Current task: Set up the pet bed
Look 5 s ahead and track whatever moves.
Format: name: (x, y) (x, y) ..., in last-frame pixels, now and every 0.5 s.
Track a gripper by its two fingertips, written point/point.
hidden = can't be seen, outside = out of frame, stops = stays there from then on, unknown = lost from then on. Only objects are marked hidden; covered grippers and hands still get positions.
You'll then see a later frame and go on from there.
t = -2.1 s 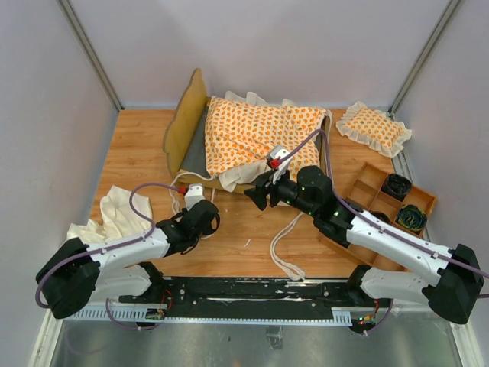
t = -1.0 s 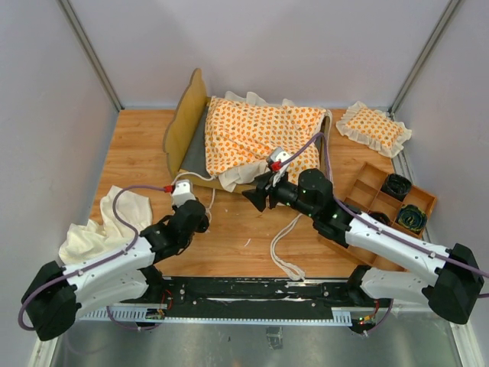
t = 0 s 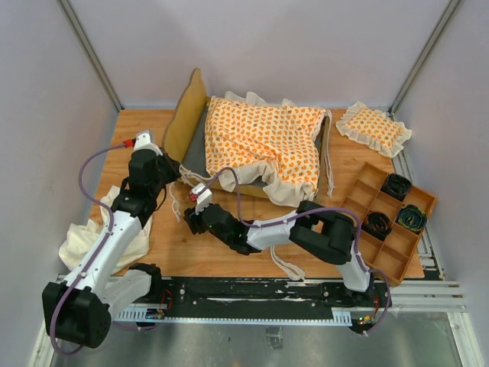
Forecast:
robot's left gripper: (177, 162)/(177, 162) (174, 153)/(174, 153) (172, 153)/(172, 153) (153, 169)/(153, 169) (143, 191)/(143, 191) (149, 197)/(158, 187) (180, 200)/(189, 195) (186, 188)/(195, 186) (190, 182)/(199, 181) (193, 179)/(193, 179) (195, 181)/(195, 181)
robot's right gripper: (184, 217)/(193, 210) (173, 216)/(183, 208) (184, 212)/(184, 212) (221, 217)/(221, 217) (238, 208)/(238, 208) (237, 210)/(237, 210) (231, 204)/(231, 204) (220, 199)/(221, 199) (218, 200)/(218, 200) (212, 199)/(212, 199) (205, 182)/(205, 182)

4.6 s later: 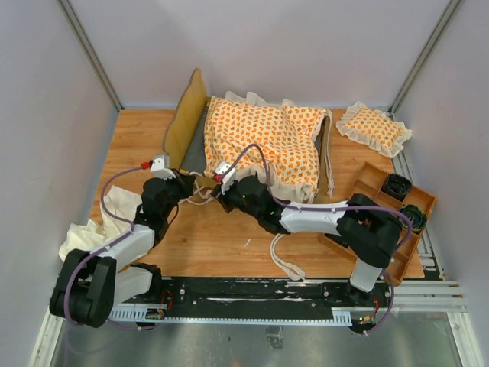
robot's left gripper: (194, 176)/(194, 176) (195, 183)/(195, 183) (197, 186)/(197, 186) (188, 184)/(192, 183) (175, 186)/(180, 184) (185, 184)/(191, 184) (186, 182)/(196, 182) (189, 177)/(189, 177) (178, 178)/(178, 178) (162, 186)/(172, 179) (157, 191)/(166, 182)
robot's right gripper: (211, 193)/(211, 193) (203, 184)/(203, 184) (194, 182)/(194, 182) (189, 180)/(189, 180) (190, 181)/(190, 181) (190, 182)/(190, 182) (191, 180)/(191, 180) (192, 183)/(193, 178) (203, 197)/(207, 192) (202, 197)/(205, 187) (203, 201)/(202, 195)

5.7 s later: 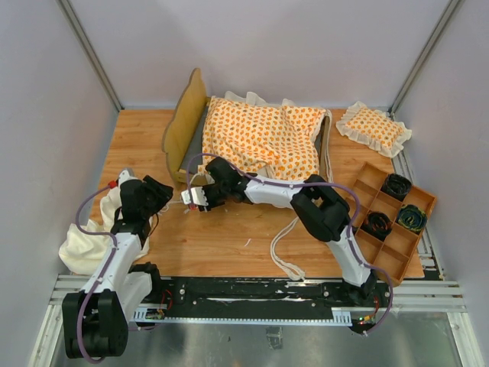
robot's left gripper: (162, 196)/(170, 187) (162, 195)/(170, 187) (162, 195)/(171, 188) (171, 193)/(180, 188) (174, 189)/(184, 186) (174, 187)/(184, 183) (174, 186)/(184, 183) stops
robot's right gripper: (203, 205)/(201, 199) (204, 203)/(202, 197) (206, 204)/(205, 204) (216, 219)/(216, 219) (207, 206)/(207, 206) (211, 204)/(211, 203) (212, 213)/(212, 210) (213, 216)/(210, 211) (212, 217)/(210, 212) (214, 220)/(210, 215) (209, 219)/(209, 219)

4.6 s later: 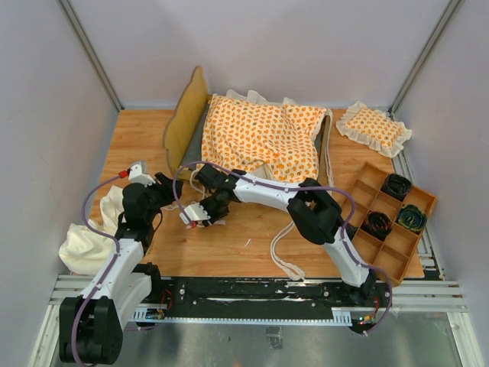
robot's left gripper: (170, 185)/(181, 181) (171, 185)/(182, 181) (175, 185)/(185, 182) (181, 186)/(191, 184) (188, 179)/(194, 178) (189, 173)/(189, 173) (189, 177)/(189, 177) (192, 178)/(192, 178) (193, 178)/(193, 178) (185, 181)/(190, 179) (168, 181)/(178, 174)
robot's right gripper: (212, 222)/(208, 217) (210, 219)/(210, 219) (207, 202)/(207, 202) (204, 192)/(204, 192) (205, 190)/(205, 190) (205, 189)/(205, 189) (196, 178)/(196, 178) (188, 176)/(188, 176) stops

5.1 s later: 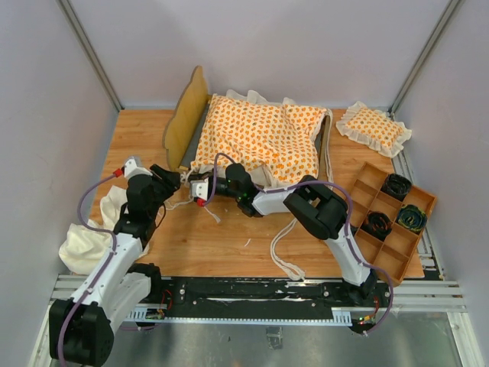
robot's left gripper: (168, 179)/(177, 173) (178, 179)/(185, 169) (184, 177)/(185, 175) (177, 170)/(177, 170) (170, 166)/(170, 166) (168, 159)/(168, 159) (170, 159)/(170, 159) (154, 155)/(154, 155) (126, 147)/(126, 147) (115, 137)/(115, 137) (115, 138)/(115, 138)
robot's right gripper: (186, 178)/(186, 178) (187, 179)/(187, 179) (188, 180)/(188, 180) (195, 188)/(197, 178) (197, 193)/(201, 189) (190, 196)/(195, 192) (179, 194)/(188, 190) (184, 199)/(184, 198) (193, 200)/(193, 200) (201, 200)/(201, 200) (207, 199)/(207, 199)

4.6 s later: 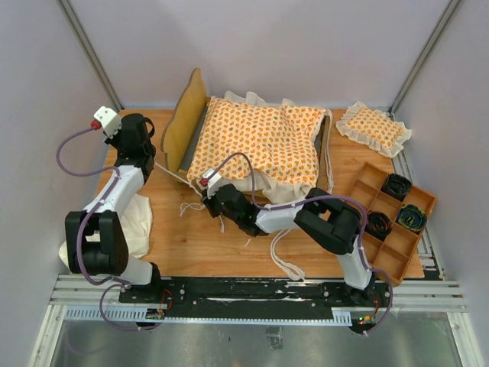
robot's left gripper: (115, 136)/(115, 136) (115, 143)/(115, 143) (115, 170)/(115, 170) (116, 174)/(116, 174) (107, 171)/(114, 156) (125, 162)/(136, 148) (151, 183)/(158, 176) (180, 201)/(184, 198) (189, 198)/(195, 194) (193, 197)/(199, 193) (194, 193)/(194, 193)
robot's right gripper: (202, 201)/(202, 201) (208, 202)/(208, 202) (215, 205)/(215, 205) (216, 204)/(216, 203) (218, 213)/(222, 210) (208, 200)/(213, 189) (202, 194)/(205, 185) (204, 186)/(204, 186) (206, 183)/(206, 183) (205, 185)/(205, 185) (207, 187)/(211, 181)

